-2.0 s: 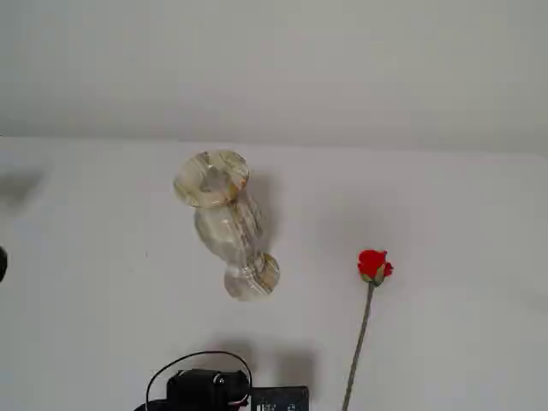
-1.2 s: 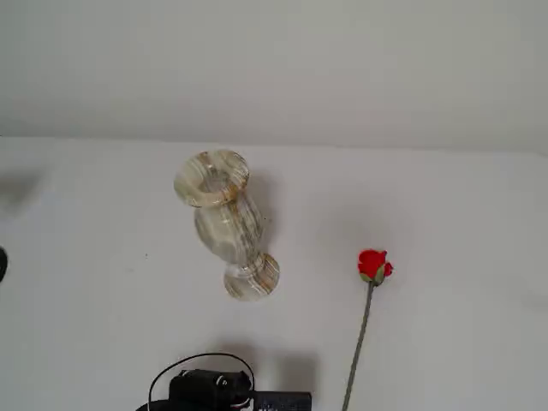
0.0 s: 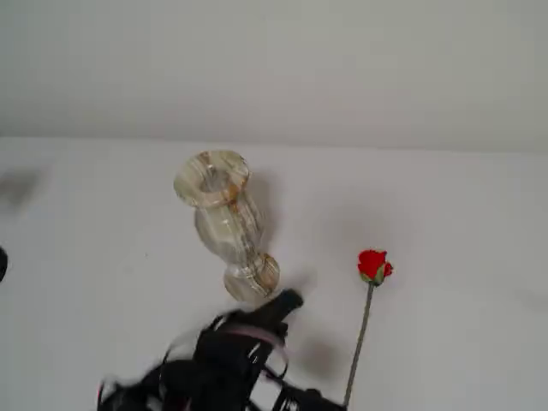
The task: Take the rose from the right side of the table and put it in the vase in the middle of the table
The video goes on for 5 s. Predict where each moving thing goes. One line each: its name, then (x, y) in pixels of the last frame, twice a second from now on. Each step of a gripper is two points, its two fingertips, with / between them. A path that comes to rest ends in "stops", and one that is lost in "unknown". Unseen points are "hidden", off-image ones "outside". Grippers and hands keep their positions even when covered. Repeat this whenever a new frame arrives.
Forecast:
red rose with stem: (365, 322) (365, 322) (365, 322) (355, 322) (346, 309) (313, 226) (175, 100) (137, 65) (171, 94) (211, 134) (224, 169)
black robot gripper: (298, 297)/(289, 317) (373, 256)/(339, 281) (406, 271)/(353, 289) (379, 283)/(354, 289) (361, 269)/(344, 273) (323, 166)/(309, 175) (159, 40)/(146, 54) (113, 12)/(101, 26) (161, 31)/(146, 54) (223, 24)/(194, 98) (123, 27)/(127, 126)

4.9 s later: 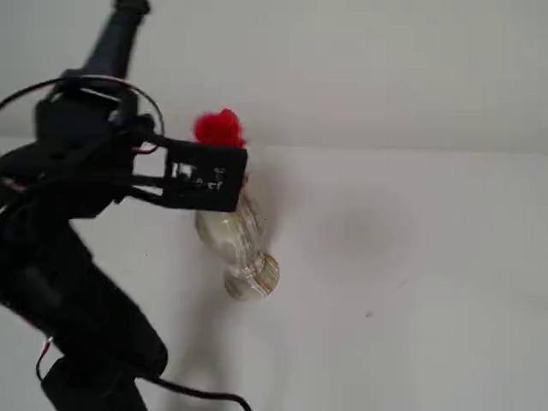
red rose with stem: (222, 171) (233, 160) stops
black robot gripper: (135, 3)/(146, 122) (74, 127)/(51, 141) (130, 221)/(113, 230) (186, 315)/(175, 319) (231, 390)/(224, 390) stops

